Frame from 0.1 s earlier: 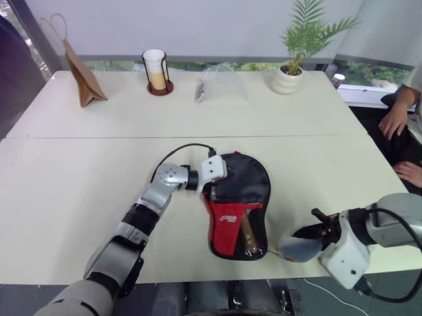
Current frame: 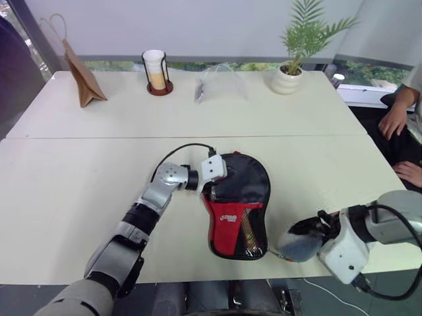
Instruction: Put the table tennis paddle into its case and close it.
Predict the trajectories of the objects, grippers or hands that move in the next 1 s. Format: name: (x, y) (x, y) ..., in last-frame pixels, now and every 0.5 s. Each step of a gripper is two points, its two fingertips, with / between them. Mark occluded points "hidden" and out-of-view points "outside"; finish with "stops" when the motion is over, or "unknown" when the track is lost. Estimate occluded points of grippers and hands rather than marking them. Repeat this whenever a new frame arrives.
blue plush zipper charm: (299, 244) (292, 233) (285, 221)
left gripper: (241, 199)/(237, 172) (224, 182)/(216, 156) (206, 165)/(195, 140)
right gripper: (288, 232)/(290, 230) (291, 208)/(295, 192) (295, 184)/(299, 154)

